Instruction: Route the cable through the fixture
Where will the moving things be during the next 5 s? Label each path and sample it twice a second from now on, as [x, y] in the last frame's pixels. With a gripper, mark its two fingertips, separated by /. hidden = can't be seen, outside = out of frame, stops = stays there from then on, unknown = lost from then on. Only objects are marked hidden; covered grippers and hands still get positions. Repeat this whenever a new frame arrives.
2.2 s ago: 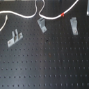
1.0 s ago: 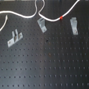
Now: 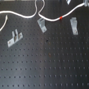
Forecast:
white cable with red tape: [44, 18] [46, 19] [49, 20] [50, 20] [49, 20] [49, 19] [49, 19] [48, 19] [48, 19] stops
robot gripper: [86, 6]/[86, 5] [84, 9]/[84, 8] [80, 11]/[80, 10] [76, 13]/[77, 12] [73, 14]/[74, 12] [70, 15]/[71, 13] [69, 15]/[69, 13] [66, 15]/[67, 14] [64, 16]/[64, 14] [63, 17]/[63, 15] [63, 17]/[63, 15]

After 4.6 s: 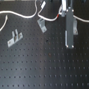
white cable with red tape: [48, 19] [48, 20] [48, 20] [48, 20] [49, 20] [50, 19] [50, 19] [50, 19] [50, 20] stops
robot gripper: [63, 17]/[63, 15] [63, 17]/[63, 15] [64, 17]/[64, 15] [65, 17]/[65, 15] [65, 19]/[66, 17] [65, 23]/[65, 21] [65, 23]/[65, 22] [65, 23]/[65, 22] [65, 24]/[65, 23] [65, 25]/[65, 23] [65, 25]/[66, 24]

